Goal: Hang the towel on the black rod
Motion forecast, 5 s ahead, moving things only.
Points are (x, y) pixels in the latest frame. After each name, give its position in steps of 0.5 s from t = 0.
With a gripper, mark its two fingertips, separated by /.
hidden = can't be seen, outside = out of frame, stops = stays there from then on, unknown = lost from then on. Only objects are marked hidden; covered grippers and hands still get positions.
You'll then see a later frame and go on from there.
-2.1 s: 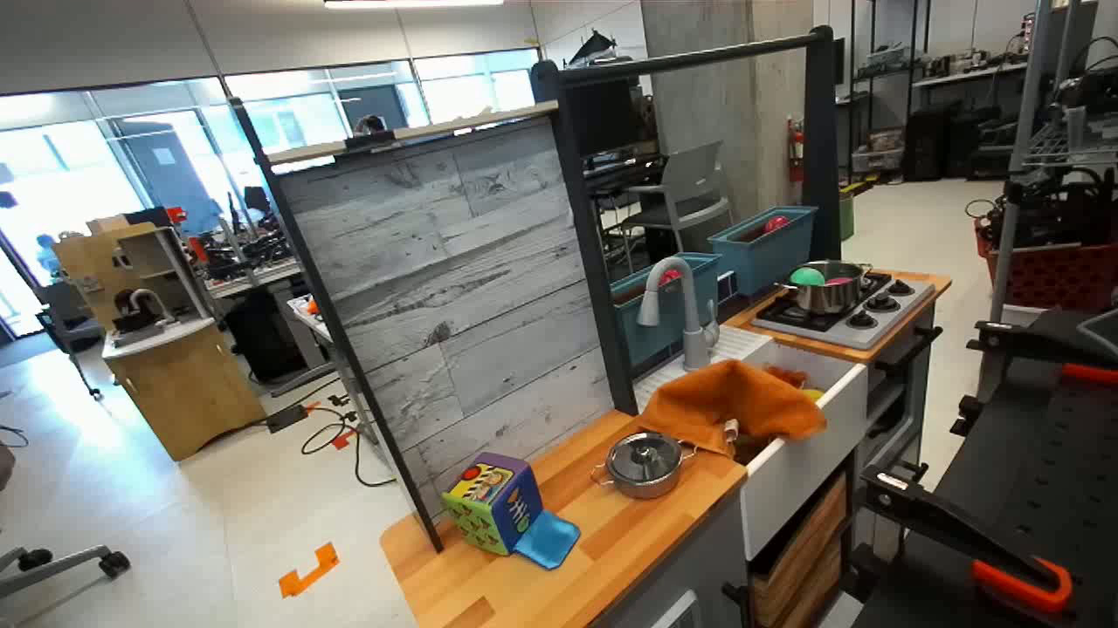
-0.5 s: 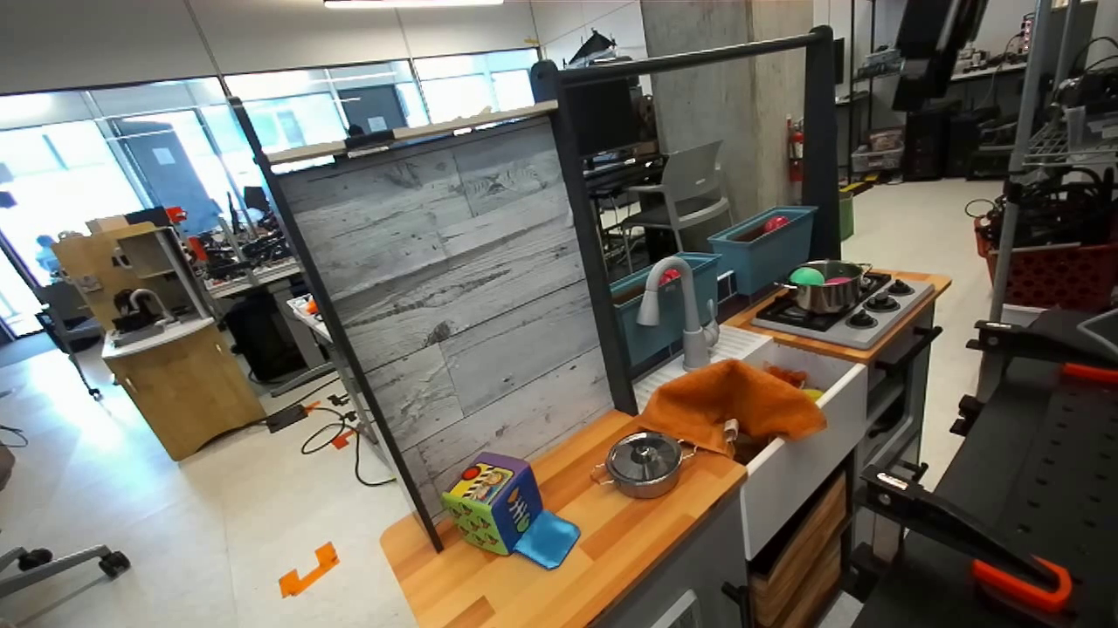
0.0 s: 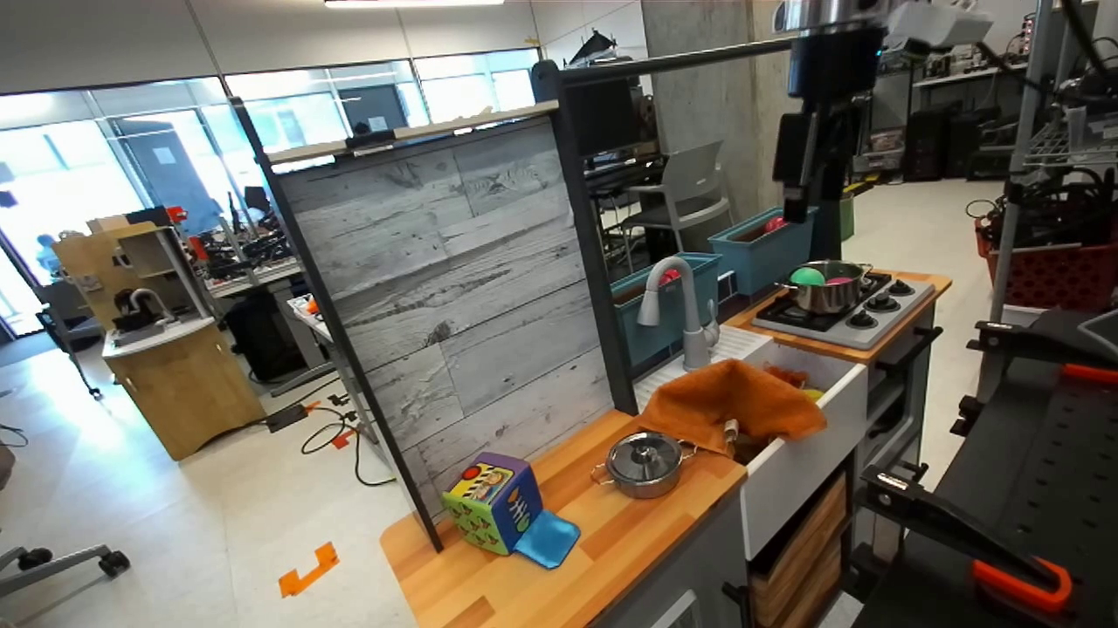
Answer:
orange towel: (734, 405) (734, 405) (734, 405) (734, 405) (734, 404) (734, 403) (734, 401) (753, 340) (773, 279) (753, 194) (727, 107)
gripper: (830, 198)/(798, 219) (774, 277)/(738, 302) (765, 313)/(728, 340) (768, 326)/(730, 352) (761, 344)/(725, 372) (766, 367)/(740, 391) (758, 369)/(752, 374) (774, 326)/(772, 327) (772, 227)/(771, 228) (761, 140)/(759, 140) (742, 52)/(740, 50)

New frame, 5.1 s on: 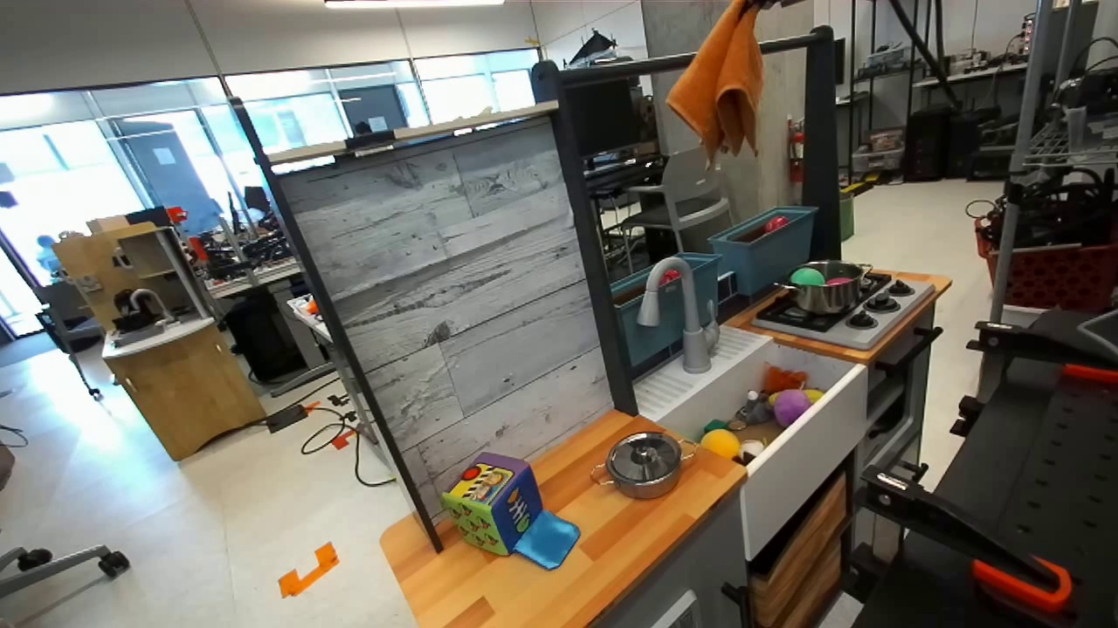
orange towel: (720, 84) hidden hidden (633, 17) (652, 38) (668, 9) (666, 8) (667, 14) (674, 11) (682, 6) (685, 26)
gripper: (740, 23)/(738, 22) outside outside outside outside outside outside outside outside outside outside

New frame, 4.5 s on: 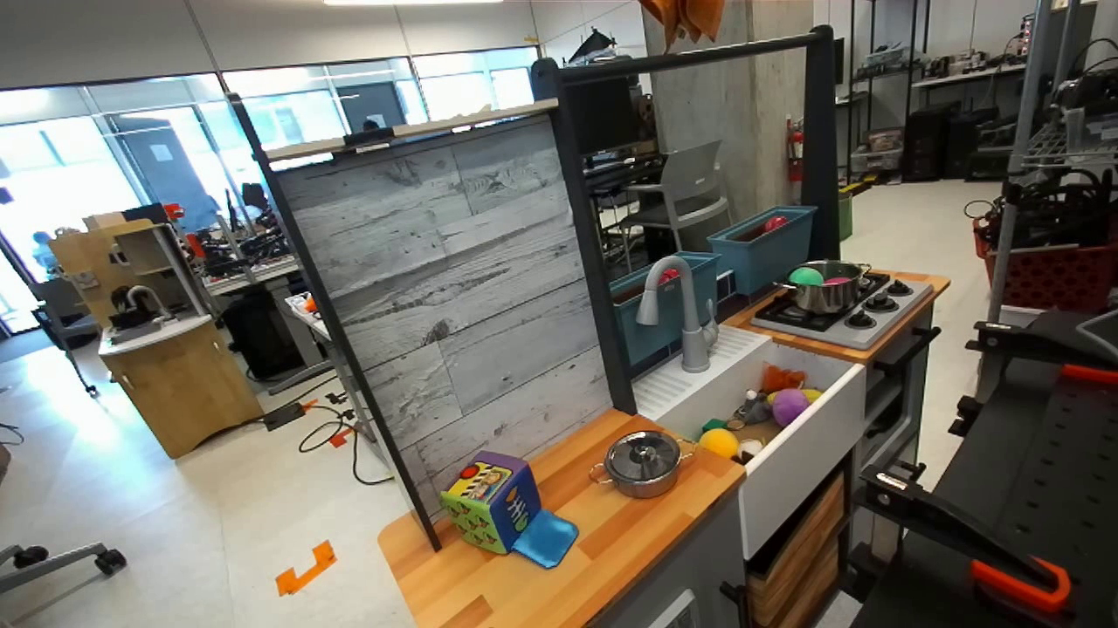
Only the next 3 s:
orange towel: (683, 5) (686, 27) (688, 49) (698, 76) (701, 86) stops
gripper: outside outside outside (683, 35)/(681, 35) (678, 54)/(676, 54) (692, 60)/(683, 61) (720, 81)/(688, 87)

